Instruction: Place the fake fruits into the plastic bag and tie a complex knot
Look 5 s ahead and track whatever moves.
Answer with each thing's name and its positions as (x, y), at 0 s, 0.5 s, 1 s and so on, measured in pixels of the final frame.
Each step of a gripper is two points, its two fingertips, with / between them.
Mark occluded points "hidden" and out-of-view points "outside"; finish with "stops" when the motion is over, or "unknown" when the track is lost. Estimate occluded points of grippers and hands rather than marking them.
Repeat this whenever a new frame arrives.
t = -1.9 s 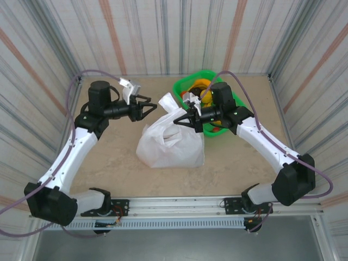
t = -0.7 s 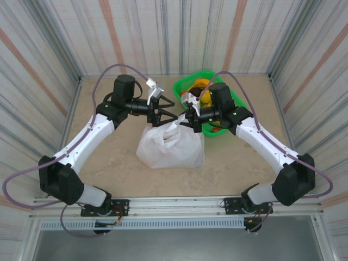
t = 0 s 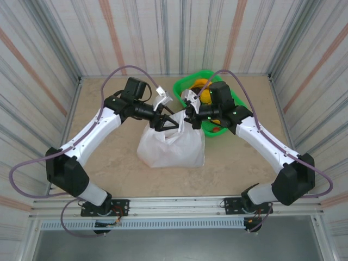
robot's left gripper: (175, 117)/(178, 126) (175, 120)/(176, 122) (175, 122)/(175, 122) (176, 123)/(176, 123) (176, 123)/(176, 123) (173, 120)/(174, 123) (148, 110)/(153, 115) (158, 114)/(160, 117) (165, 121)/(166, 123) (168, 123)/(168, 126) (169, 124)/(169, 127)
robot's right gripper: (175, 117)/(175, 117) (175, 117)/(175, 116) (180, 127)/(184, 115) (184, 124)/(188, 105) (178, 123)/(179, 114) (177, 122)/(177, 122) (175, 121)/(175, 121) (171, 117)/(171, 117) (174, 114)/(174, 114) stops

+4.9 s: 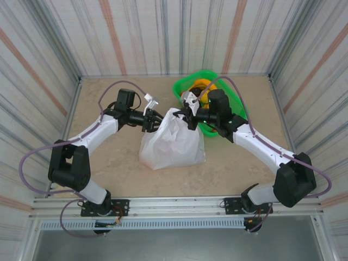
robot's left gripper: (169, 123)/(169, 127) (169, 124)/(169, 127) (169, 124)/(169, 125) (169, 124)/(169, 124) (170, 124)/(170, 124) (170, 124)/(170, 124) (169, 124)/(169, 124) (161, 121)/(161, 121) (150, 118)/(150, 118) (139, 122)/(140, 122) (132, 127)/(132, 127)
robot's right gripper: (173, 114)/(173, 114) (170, 115)/(170, 115) (171, 117)/(171, 117) (176, 121)/(183, 110) (188, 117)/(194, 111) (178, 114)/(186, 110) (182, 113)/(182, 113) (187, 115)/(187, 115) (196, 114)/(196, 114) (205, 122)/(205, 122) (212, 129)/(212, 129)

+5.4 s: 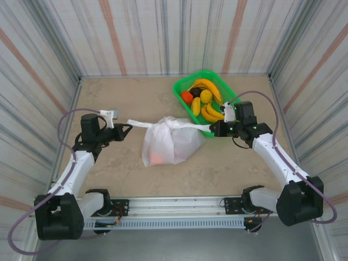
robot's left gripper: (131, 126)/(131, 126) (132, 126)/(132, 126) (132, 125)/(133, 125) (121, 117)/(129, 118) (103, 116)/(121, 117) (96, 120)/(115, 119) (93, 120)/(112, 118) (90, 120)/(110, 117) (87, 122)/(106, 117) (90, 127)/(109, 123) (98, 126)/(116, 124)
robot's right gripper: (211, 127)/(211, 127) (211, 127)/(211, 127) (211, 126)/(212, 126) (213, 121)/(222, 121) (220, 116)/(236, 115) (234, 122)/(253, 125) (236, 129)/(255, 133) (230, 123)/(248, 124) (234, 120)/(252, 122) stops

